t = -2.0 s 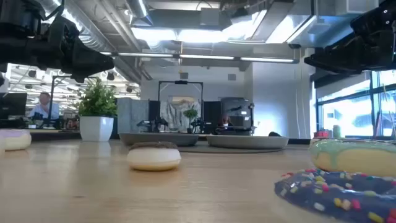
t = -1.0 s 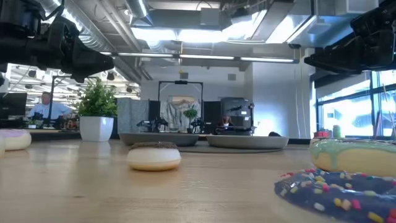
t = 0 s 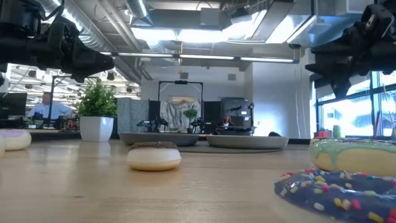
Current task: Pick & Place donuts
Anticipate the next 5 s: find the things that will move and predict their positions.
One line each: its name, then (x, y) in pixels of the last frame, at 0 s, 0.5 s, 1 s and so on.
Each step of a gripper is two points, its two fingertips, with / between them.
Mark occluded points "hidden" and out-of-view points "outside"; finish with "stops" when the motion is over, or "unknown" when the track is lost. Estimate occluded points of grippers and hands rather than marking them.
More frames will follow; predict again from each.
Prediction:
chocolate-drizzled donut: (332, 146) (332, 146) (332, 146) (332, 146) (332, 146) (330, 142) (324, 127) (279, 103) (247, 114) (242, 131) (240, 135)
robot's right gripper: (310, 52)/(305, 68) (310, 31)/(302, 56) (290, 25)/(292, 45) (305, 102)/(323, 111) (326, 134)/(346, 134) (335, 145)/(348, 142) (341, 137)/(345, 136) (267, 90)/(269, 91) (248, 117)/(250, 117) (245, 133)/(247, 133) (242, 133)/(248, 133)

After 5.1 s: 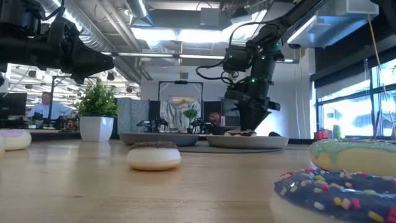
green-frosted donut: (358, 157) (358, 157) (358, 157) (358, 156) (355, 146) (309, 102) (282, 114) (267, 124) (269, 131) (269, 135) (267, 136)
robot's right gripper: (242, 132)/(249, 133) (238, 104)/(244, 108) (304, 85)/(297, 92) (351, 144)/(331, 144) (347, 157)/(336, 156) (301, 110)/(299, 110) (259, 105)/(259, 104) (266, 131)/(266, 130) (266, 136)/(266, 135) (268, 135)/(268, 131) (267, 124)/(266, 121)

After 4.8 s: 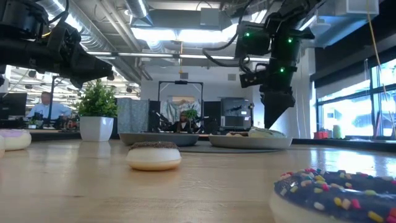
robot's left gripper: (113, 74)/(112, 69) (113, 74)/(112, 69) (113, 73)/(112, 68) (113, 73)/(113, 68) (113, 73)/(113, 68) (106, 23)/(100, 16) (97, 35)/(89, 27) (60, 73)/(55, 63) (31, 100)/(29, 97) (30, 107)/(35, 105) (1, 115)/(5, 118)
robot's right gripper: (266, 128)/(266, 124) (257, 116)/(256, 116) (243, 106)/(245, 112) (253, 122)/(258, 125) (258, 131)/(263, 134) (239, 98)/(244, 102) (242, 74)/(244, 78) (241, 43)/(239, 52) (256, 47)/(254, 57) stops

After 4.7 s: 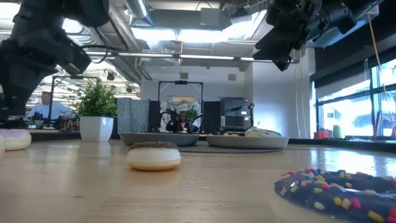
pink striped donut: (9, 140) (9, 140) (9, 140) (9, 140) (94, 110) (178, 79) (227, 95) (231, 120) (230, 126) stops
robot's left gripper: (9, 108)/(14, 108) outside outside outside (44, 107)/(44, 107) (187, 61)/(187, 61) (219, 99)/(219, 99) (224, 121)/(225, 121) (222, 123)/(223, 123) stops
robot's right gripper: (256, 47)/(253, 57) (256, 47)/(253, 57) (256, 47)/(253, 57) (256, 47)/(253, 57) (259, 36)/(254, 47) (256, 30)/(251, 44) (275, 41)/(273, 53) (279, 37)/(277, 50) stops

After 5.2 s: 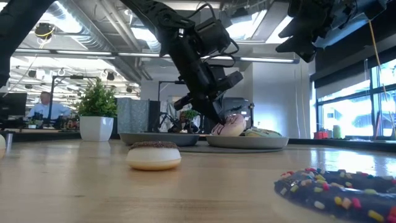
pink striped donut: (229, 128) (232, 131) (234, 131) stops
small chocolate-topped donut: (154, 156) (154, 156) (154, 156) (154, 156) (154, 156) (155, 156) (152, 150) (152, 114) (162, 99) (162, 121) (158, 136)
robot's left gripper: (221, 124)/(223, 124) (220, 125)/(226, 123) (216, 127)/(223, 124) (206, 79)/(210, 73) (180, 99)/(175, 94) (161, 153)/(156, 152) (163, 152)/(160, 151) (151, 111)/(151, 111) (161, 91)/(162, 91) (159, 122)/(160, 122) (156, 134)/(157, 134)
robot's right gripper: (279, 37)/(277, 50) (279, 37)/(277, 50) (279, 37)/(277, 51) (280, 38)/(277, 51) (282, 41)/(277, 52) (284, 43)/(278, 54) (286, 46)/(280, 56) (285, 45)/(280, 56) (283, 43)/(279, 55) (280, 45)/(278, 57) (280, 45)/(278, 57)

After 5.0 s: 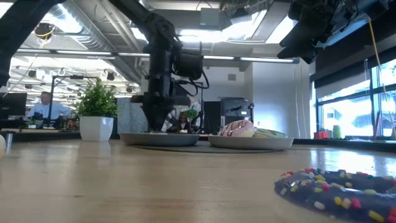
robot's left gripper: (156, 134)/(157, 134) (154, 134)/(156, 135) (152, 133)/(157, 135) (147, 124)/(155, 126) (197, 79)/(202, 72) (234, 49)/(230, 36) (263, 44)/(257, 24) (299, 92)/(297, 75) (343, 150)/(359, 142) (340, 186)/(363, 196) (333, 186)/(351, 191)
robot's right gripper: (280, 45)/(278, 57) (280, 46)/(278, 57) (280, 46)/(278, 57) (280, 46)/(278, 57) (280, 46)/(277, 56) (280, 49)/(277, 58) (277, 56)/(276, 63) (273, 78)/(274, 84) (271, 85)/(273, 89) stops

